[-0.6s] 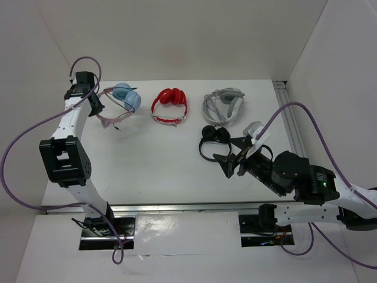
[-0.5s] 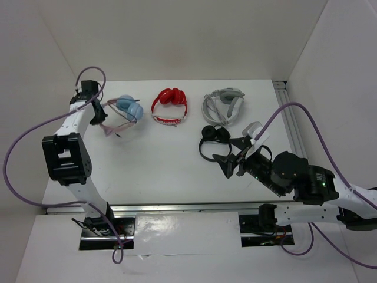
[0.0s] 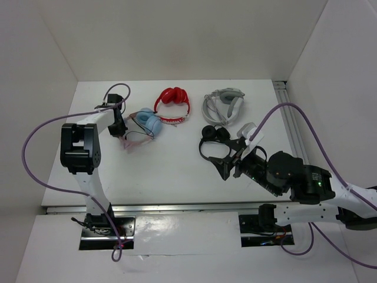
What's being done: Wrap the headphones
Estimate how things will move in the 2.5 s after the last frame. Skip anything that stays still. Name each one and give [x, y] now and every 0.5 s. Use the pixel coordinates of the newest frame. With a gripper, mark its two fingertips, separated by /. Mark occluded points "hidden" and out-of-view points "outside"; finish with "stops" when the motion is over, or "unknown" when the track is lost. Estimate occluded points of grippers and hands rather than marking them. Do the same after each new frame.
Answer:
blue and pink cat-ear headphones: [141, 127] [118, 131] [110, 135] [107, 136] stops
robot's left gripper: [119, 137]/[120, 137] [96, 145]/[97, 144] [87, 154]/[94, 149] [72, 146]/[88, 134] [86, 147]/[105, 137] [89, 161]/[109, 157]
robot's right gripper: [208, 157]/[222, 142] [202, 160]/[216, 145] [198, 162]/[211, 147] [195, 165]/[209, 148] [209, 163]/[229, 150] [239, 167]/[253, 157]

